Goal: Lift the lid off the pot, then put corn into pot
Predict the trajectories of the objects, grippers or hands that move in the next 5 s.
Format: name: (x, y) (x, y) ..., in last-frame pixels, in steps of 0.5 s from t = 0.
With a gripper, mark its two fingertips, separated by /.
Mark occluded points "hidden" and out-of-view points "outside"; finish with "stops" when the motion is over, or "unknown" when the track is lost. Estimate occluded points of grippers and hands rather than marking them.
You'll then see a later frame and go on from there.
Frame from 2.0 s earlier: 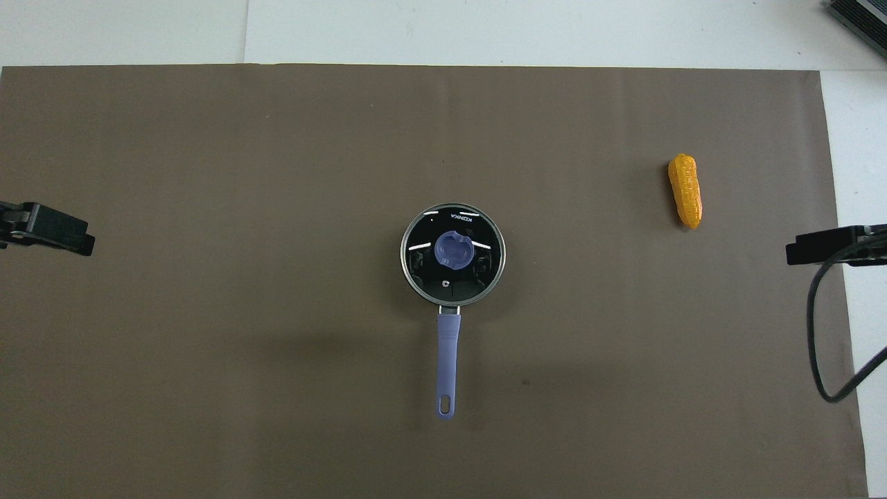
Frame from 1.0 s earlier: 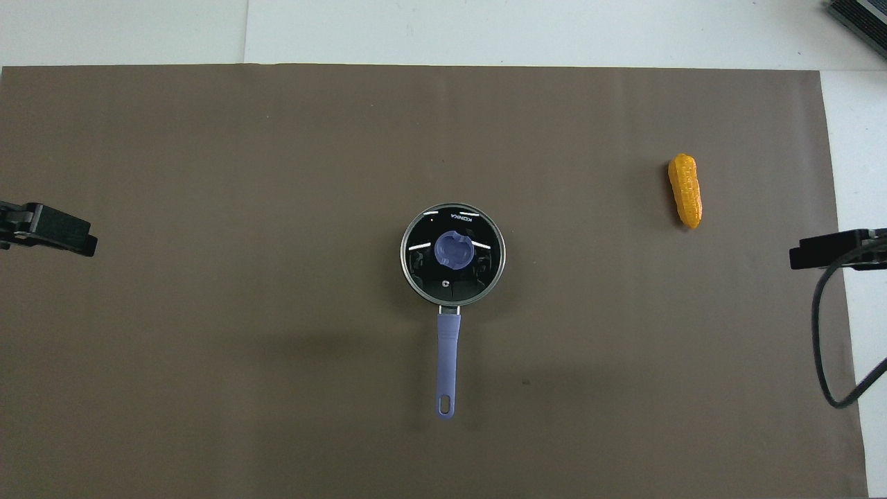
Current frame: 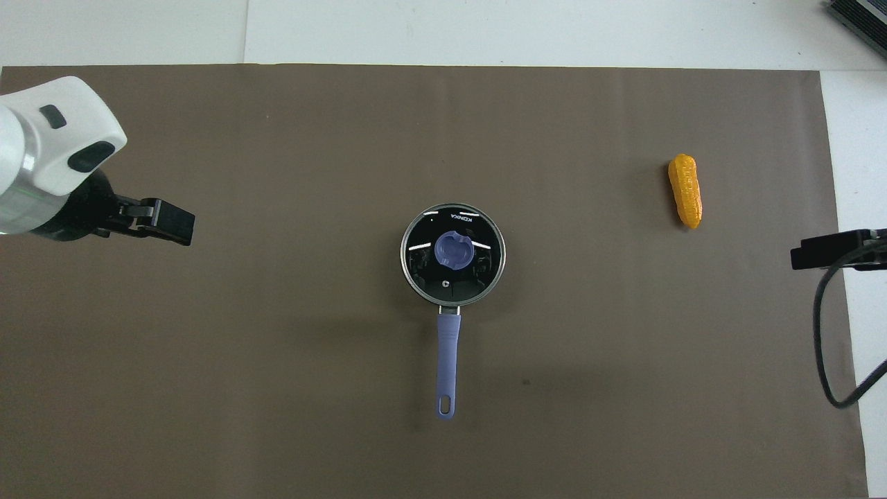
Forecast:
robot's left gripper: (182, 235)/(106, 228) (263, 229)/(192, 224) (334, 224)/(269, 217) (400, 239)/(341, 232) (432, 234)/(373, 232) (443, 235)/(384, 234) (448, 234)/(389, 233) (469, 244)/(412, 243) (483, 256)/(429, 254) (479, 252)/(427, 250) (467, 250)/(430, 247)
robot's right gripper: (882, 257)/(799, 258) (885, 257)/(801, 258) (882, 264)/(800, 264) (822, 239)/(753, 237) (762, 205)/(704, 204) (727, 183)/(675, 182) (713, 176)/(664, 177) (706, 176)/(659, 177) (706, 177)/(660, 177) (700, 175)/(664, 175) (693, 172)/(672, 172)

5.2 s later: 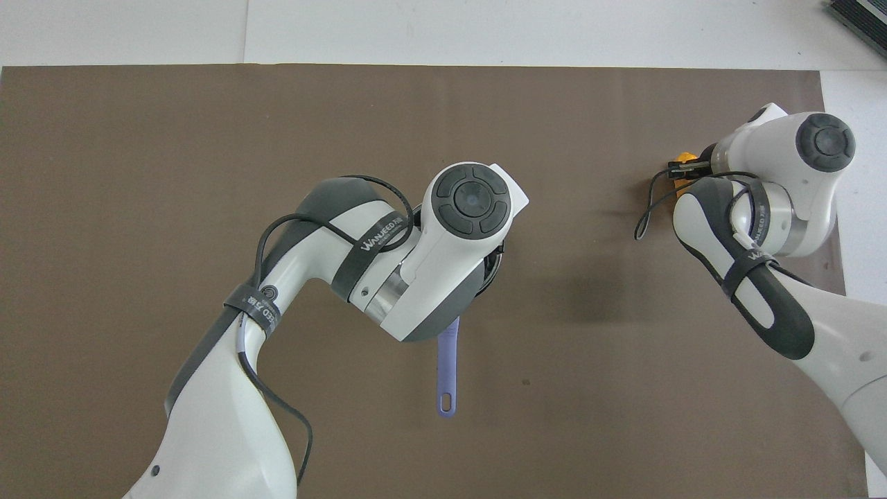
glass lid with blue knob: (452, 251) (440, 242) (341, 216) (243, 202) (171, 220) (133, 255) (125, 283) (145, 291) stops
yellow corn cob: (689, 190) (707, 186) (749, 203) (763, 231) (694, 245) (595, 246) (529, 256) (469, 267) (450, 267) (450, 264) (456, 260)
robot's left gripper: (468, 247)/(431, 245) (452, 234)/(411, 233) (359, 203)/(316, 208) (255, 191)/(212, 195) (171, 208)/(128, 210) (137, 251)/(95, 255) (129, 279)/(91, 283) (151, 288)/(116, 291) (154, 281)/(102, 287) (156, 259)/(99, 260) (208, 251)/(151, 251)
robot's right gripper: (695, 171)/(674, 173) (712, 167)/(690, 169) (751, 178)/(725, 181) (773, 212)/(744, 216) (714, 216)/(687, 222) (606, 216)/(582, 223) (528, 237)/(503, 242) (474, 251)/(450, 254) (454, 250)/(431, 253) (454, 252)/(432, 254) (462, 244)/(441, 245)

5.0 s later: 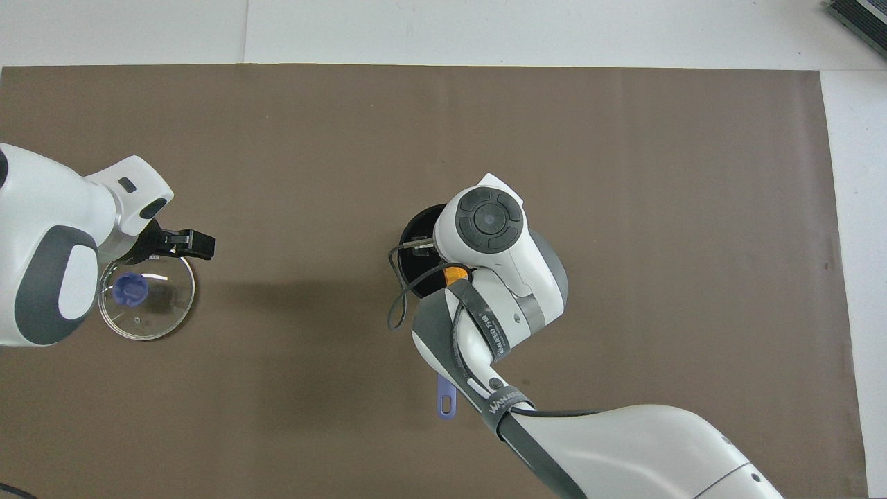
robot's left gripper: (204, 251)/(147, 251) (199, 244)/(138, 240) (164, 240)/(94, 235) (133, 249)/(59, 246) (131, 245)/(56, 242) (120, 237)/(44, 233) stops
robot's right gripper: (462, 245)/(440, 247) (458, 238)/(436, 240) (458, 240)/(435, 242) (469, 234)/(422, 237) (527, 218)/(469, 217) (631, 220)/(565, 218) (734, 258)/(661, 258) (816, 259)/(742, 253) (847, 250)/(770, 248) (885, 239)/(800, 244) (882, 243)/(798, 249)

